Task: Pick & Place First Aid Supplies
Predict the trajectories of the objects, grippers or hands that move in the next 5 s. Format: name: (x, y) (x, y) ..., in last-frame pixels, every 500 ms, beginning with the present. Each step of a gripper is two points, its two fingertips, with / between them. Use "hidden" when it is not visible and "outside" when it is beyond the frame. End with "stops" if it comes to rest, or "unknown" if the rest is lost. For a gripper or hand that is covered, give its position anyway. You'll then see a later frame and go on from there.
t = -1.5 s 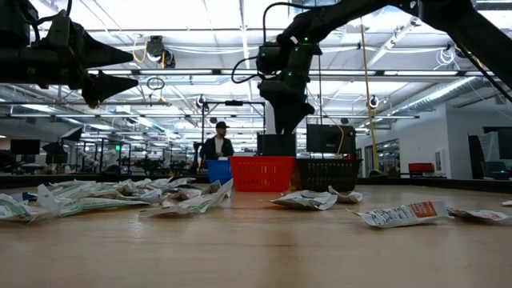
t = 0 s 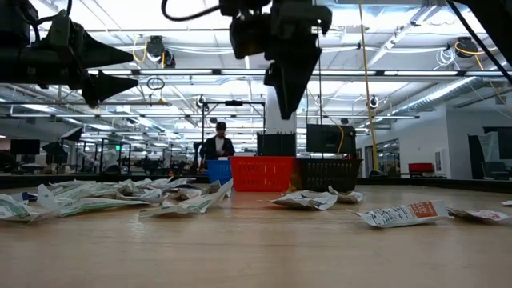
white first aid packet: (308, 195) (307, 194) (306, 193) (313, 147) (320, 102) (313, 118) (316, 130) (302, 134) (288, 146) hidden hidden
robot's right gripper: (299, 109)/(294, 116) (314, 164)/(307, 166) (313, 191)/(306, 190) (315, 171)/(314, 171) (319, 106)/(319, 106) (308, 118)/(308, 118) (317, 129)/(317, 129) (304, 133)/(304, 133) (287, 136)/(287, 136) (289, 162)/(289, 162) (280, 161)/(281, 160)

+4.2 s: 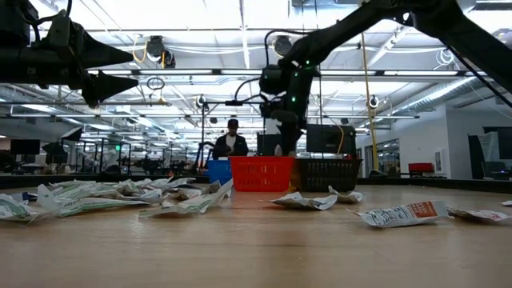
crumpled white packet: (346, 196) (346, 196) (346, 196) (346, 196) (346, 196) (346, 196) (346, 196) (346, 196) (345, 196) (342, 196) (343, 162)
robot's right gripper: (290, 151)/(290, 151) (284, 161)/(284, 161) (282, 157)/(283, 157) (305, 139)/(308, 141) (311, 138)/(316, 140) (307, 132)/(308, 134) (325, 116)/(314, 121) (348, 120)/(327, 125) (369, 177)/(348, 179) (355, 196)/(345, 195) (350, 161)/(350, 161)

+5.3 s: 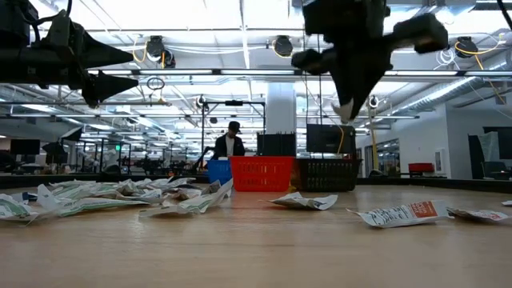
crumpled white packet: (343, 110) (322, 106) (329, 122) (323, 133) hidden hidden hidden hidden hidden hidden hidden
robot's right gripper: (349, 114)/(349, 114) (328, 109)/(328, 109) (323, 124)/(323, 124) (324, 127)/(324, 127) (295, 137)/(295, 137) (284, 154)/(284, 154) (282, 160)/(283, 159) (283, 159)/(288, 158) (310, 148)/(316, 148) (315, 144)/(320, 144) (308, 132)/(308, 134)

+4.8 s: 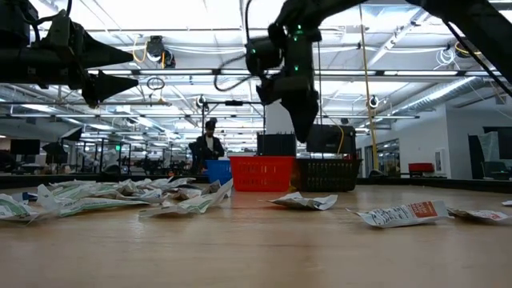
white and orange packet: (478, 215) (478, 215) (478, 215) (478, 215) (475, 211) (455, 190) (424, 101) (360, 99) (338, 123) (326, 132) (294, 140)
robot's right gripper: (309, 137)/(312, 139) (327, 121)/(316, 124) (415, 90)/(378, 98) (487, 144)/(434, 147) (480, 200)/(430, 195) (452, 196)/(450, 196) (418, 104)/(418, 104) (364, 102)/(364, 102) (338, 126)/(338, 126) (331, 130)/(331, 130) (297, 141)/(297, 141)

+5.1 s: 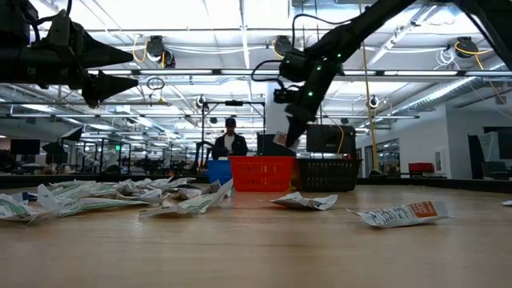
white and orange packet: (286, 142) (276, 158) hidden hidden hidden hidden hidden hidden hidden hidden hidden
robot's right gripper: (291, 141)/(291, 141) (281, 160)/(281, 160) (280, 160)/(282, 159) (298, 138)/(300, 139) (316, 138)/(318, 140) (305, 131)/(303, 134) (322, 112)/(313, 117) (383, 82)/(364, 93) (401, 66)/(374, 81) (440, 176)/(406, 178) (429, 207)/(426, 207)

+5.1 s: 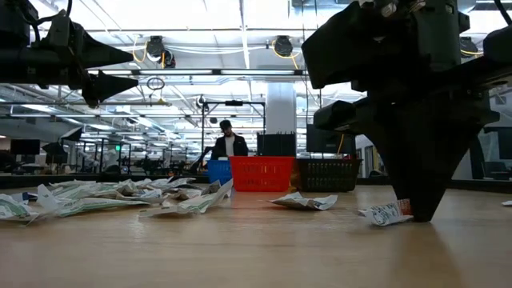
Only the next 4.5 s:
white and orange packet: (395, 212) (410, 148) (367, 86) (340, 103) (320, 128) (325, 134) (298, 133) (282, 138) hidden hidden
robot's right gripper: (430, 207)/(427, 207) (434, 140)/(434, 140) (385, 87)/(385, 88) (347, 103)/(347, 103) (329, 126)/(329, 126) (338, 132)/(338, 132) (304, 132)/(304, 132) (290, 144)/(290, 144) (289, 164)/(289, 164) (287, 160)/(288, 159)

